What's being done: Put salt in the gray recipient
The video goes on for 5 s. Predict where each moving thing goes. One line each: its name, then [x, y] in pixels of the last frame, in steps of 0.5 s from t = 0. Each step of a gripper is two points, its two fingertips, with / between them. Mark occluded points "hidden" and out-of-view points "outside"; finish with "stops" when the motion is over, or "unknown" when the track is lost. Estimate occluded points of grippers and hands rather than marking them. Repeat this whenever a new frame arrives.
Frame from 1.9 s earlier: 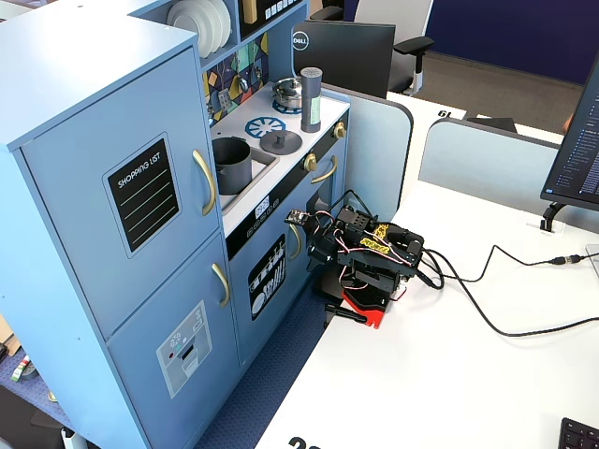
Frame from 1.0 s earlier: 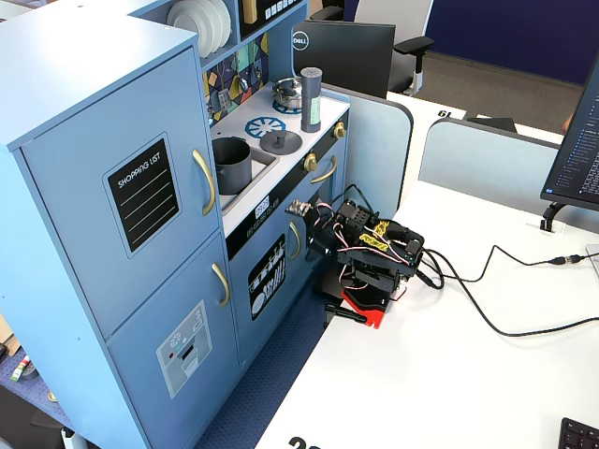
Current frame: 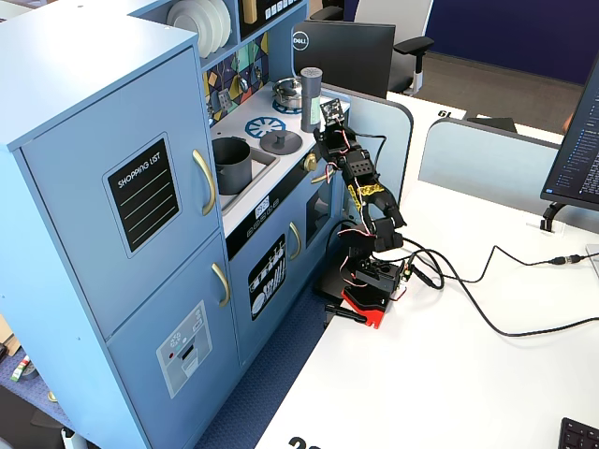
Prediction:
gray salt shaker: [311, 100] [311, 100] [311, 100] [311, 100] [311, 100] [303, 89] [283, 82] [231, 112] [220, 132] [221, 123] [214, 115]
black robot gripper: [314, 131]/[322, 134] [300, 113]/[322, 116] [291, 111]/[323, 109] [288, 103]/[319, 101] [287, 99]/[317, 96] [284, 86]/[309, 89] [269, 76]/[289, 86] [218, 94]/[231, 121] [208, 112]/[212, 141] [220, 107]/[209, 133] [209, 94]/[203, 123]

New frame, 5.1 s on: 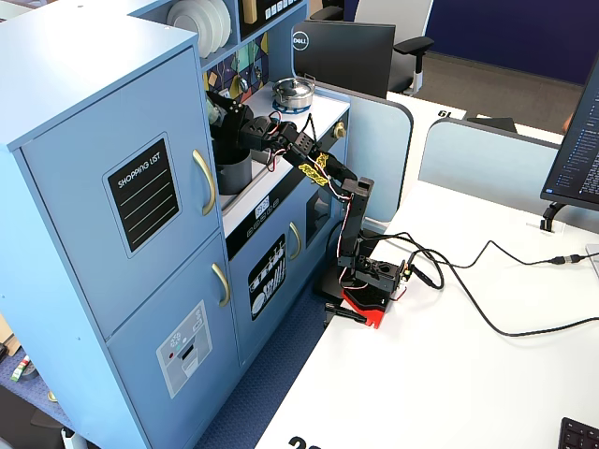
gray salt shaker: [212, 113] [218, 131] [216, 134] [217, 131] [240, 102] [298, 63] [306, 76] [307, 94] [307, 98] stops
black robot gripper: [207, 92]/[202, 122] [210, 113]/[207, 140] [208, 114]/[207, 143] [209, 112]/[211, 140] [229, 86]/[239, 111] [282, 56]/[304, 66] [290, 74]/[313, 74] [293, 92]/[315, 92] [293, 97]/[315, 95] stops

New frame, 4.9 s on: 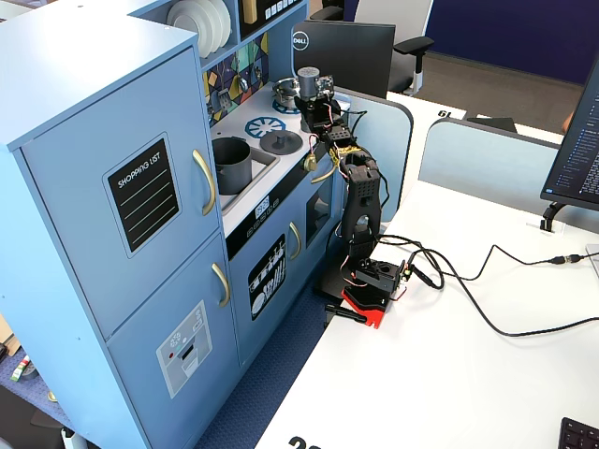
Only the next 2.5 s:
black robot gripper: [294, 97]/[317, 96] [297, 106]/[323, 105] [296, 148]/[320, 149] [291, 239]/[305, 248] [302, 265]/[310, 269] [307, 268]/[310, 270]

